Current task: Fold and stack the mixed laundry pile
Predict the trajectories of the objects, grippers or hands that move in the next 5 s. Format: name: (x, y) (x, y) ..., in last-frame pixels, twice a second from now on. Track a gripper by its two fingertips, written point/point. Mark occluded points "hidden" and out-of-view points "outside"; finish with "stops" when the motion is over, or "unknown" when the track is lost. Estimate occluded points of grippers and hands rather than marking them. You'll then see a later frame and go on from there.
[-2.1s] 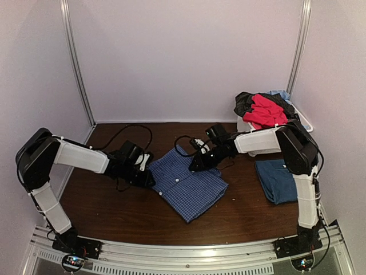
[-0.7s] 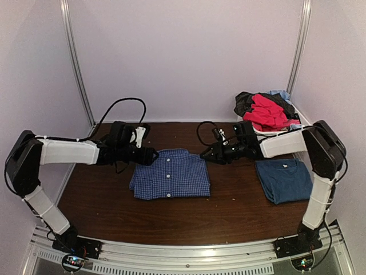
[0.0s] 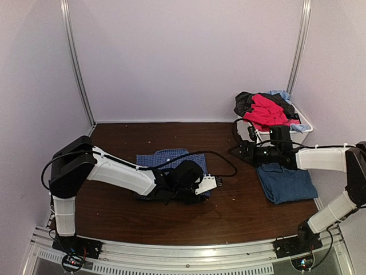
blue checked button-up shirt: (172, 175) (172, 175) (172, 176) (171, 177) (173, 179) (194, 161) (210, 143) (188, 161) (167, 190) (167, 188) (171, 194)
robot's left gripper: (200, 181)/(204, 195) (204, 191)/(204, 192) (206, 185)/(206, 186) (203, 185)/(203, 186) (203, 193)/(203, 193) (175, 163)/(185, 180) (124, 141)/(141, 147) (97, 148)/(115, 146) (93, 153)/(109, 148) (129, 169)/(141, 170) (147, 193)/(156, 194)
robot's right gripper: (228, 151)/(239, 158) (223, 166)/(231, 176) (208, 171)/(215, 184) (199, 169)/(202, 180) (196, 168)/(197, 173) (200, 162)/(200, 162) (218, 96)/(219, 96) (165, 185)/(166, 185) (147, 200)/(155, 190) (164, 145)/(169, 144) (182, 186)/(186, 185)

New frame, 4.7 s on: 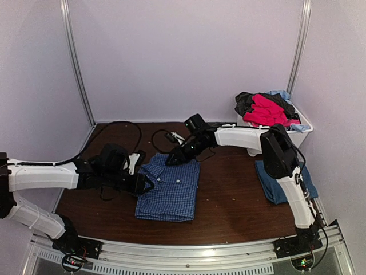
blue checked button-up shirt: (167, 188) (174, 197) (176, 201) (176, 201) (180, 198) (177, 197) (176, 197) (176, 197) (179, 195) (183, 193) (183, 193)
robot's left gripper: (144, 184)/(153, 185) (153, 180)/(161, 180) (141, 165)/(151, 166) (135, 181)/(145, 182) (133, 183)/(141, 183) (139, 187)/(144, 187) (136, 189)/(143, 189) (138, 179)/(146, 178) (142, 179)/(143, 179) (138, 170)/(145, 170) (197, 187)/(200, 197)
robot's right gripper: (166, 165)/(171, 164) (187, 200)/(193, 198) (207, 175)/(217, 176) (203, 207)/(216, 209) (210, 201)/(211, 201) (209, 200)/(209, 200) (207, 198)/(210, 200) (207, 182)/(213, 183) (210, 182)/(210, 182) (210, 176)/(216, 176) (229, 168)/(237, 172)

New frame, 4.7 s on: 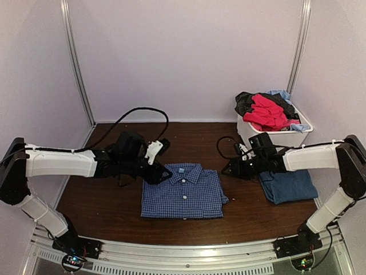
blue checked button-up shirt: (183, 193) (183, 193) (183, 193) (183, 193) (183, 193) (183, 193) (199, 191) (240, 183) (270, 172) (278, 164) (283, 168)
robot's left gripper: (164, 169)/(172, 175) (218, 207)/(218, 217) (217, 211)/(217, 215) (215, 207)/(215, 208) (215, 208)/(215, 208) (214, 208)/(214, 208) (204, 190)/(207, 208) (193, 180)/(200, 204) (182, 178)/(190, 200) stops
robot's right gripper: (221, 172)/(230, 175) (231, 180)/(239, 185) (230, 184)/(238, 191) (222, 184)/(232, 196) (210, 186)/(216, 197) (204, 184)/(207, 188) (216, 174)/(217, 175) (255, 165)/(256, 165) (281, 144)/(282, 144) (289, 139)/(290, 139) (297, 152)/(297, 152)

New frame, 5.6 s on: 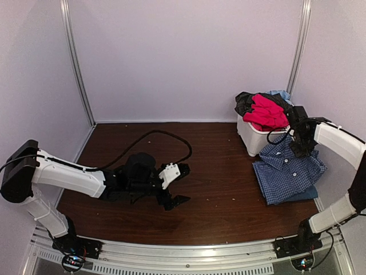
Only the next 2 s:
robot's left gripper: (180, 176)/(189, 199) (180, 176)/(189, 198) (157, 146)/(174, 156) (104, 121)/(123, 119) (105, 163)/(124, 162)
robot's right gripper: (304, 150)/(306, 148) (306, 151)/(318, 142) (304, 113)/(328, 111) (254, 108)/(273, 110) (210, 164)/(227, 160)

